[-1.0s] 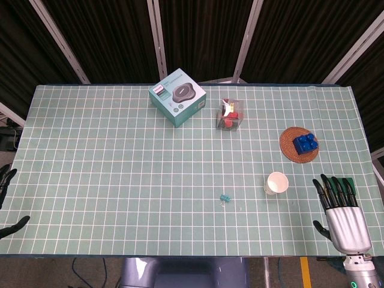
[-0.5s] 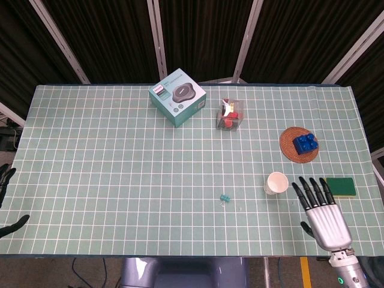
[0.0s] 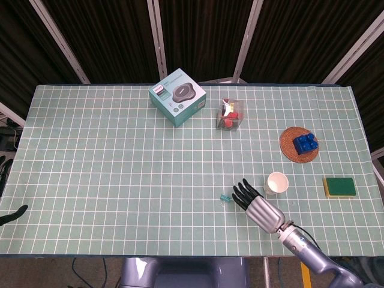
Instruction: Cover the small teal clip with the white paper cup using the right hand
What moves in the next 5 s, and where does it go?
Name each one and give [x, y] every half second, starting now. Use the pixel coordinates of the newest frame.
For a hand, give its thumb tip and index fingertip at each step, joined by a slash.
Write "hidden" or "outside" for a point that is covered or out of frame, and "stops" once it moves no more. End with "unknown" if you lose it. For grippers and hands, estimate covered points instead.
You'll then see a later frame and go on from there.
white paper cup: [276, 183] [278, 181] [280, 181] [281, 181] [280, 179] [263, 182] [245, 182] [243, 186] [244, 187] [247, 185] [247, 184]
left robot hand: [27, 206]/[13, 160] [28, 204]/[15, 158] [29, 205]/[17, 159] [31, 205]/[19, 160] [32, 206]/[20, 160] stops
right robot hand: [254, 211]/[232, 195] [278, 192]/[242, 181] [290, 190]/[254, 177] [291, 188]/[262, 176] [287, 189]/[264, 176] [268, 192]/[253, 172] [249, 189]/[237, 171] [249, 194]/[232, 168] [247, 199]/[227, 176] [248, 200]/[221, 184] [253, 194]/[226, 179]

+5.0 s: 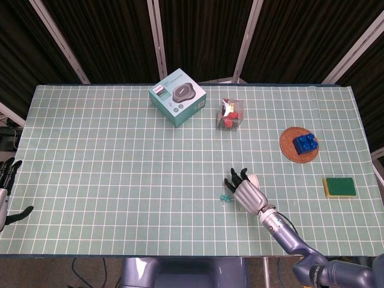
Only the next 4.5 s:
white paper cup: [247, 184] [244, 184] [233, 184] [224, 187] [216, 192] [218, 191] [221, 196] [224, 200] [229, 200] [229, 199]
right robot hand: [253, 194]/[226, 179] [248, 194]/[226, 178] [236, 195]/[220, 173] [224, 199]/[215, 170] [216, 204]/[207, 177] [218, 202]/[209, 176] [223, 210]/[212, 181] [226, 216]/[215, 183] [239, 213]/[228, 180] [255, 206]/[244, 174]

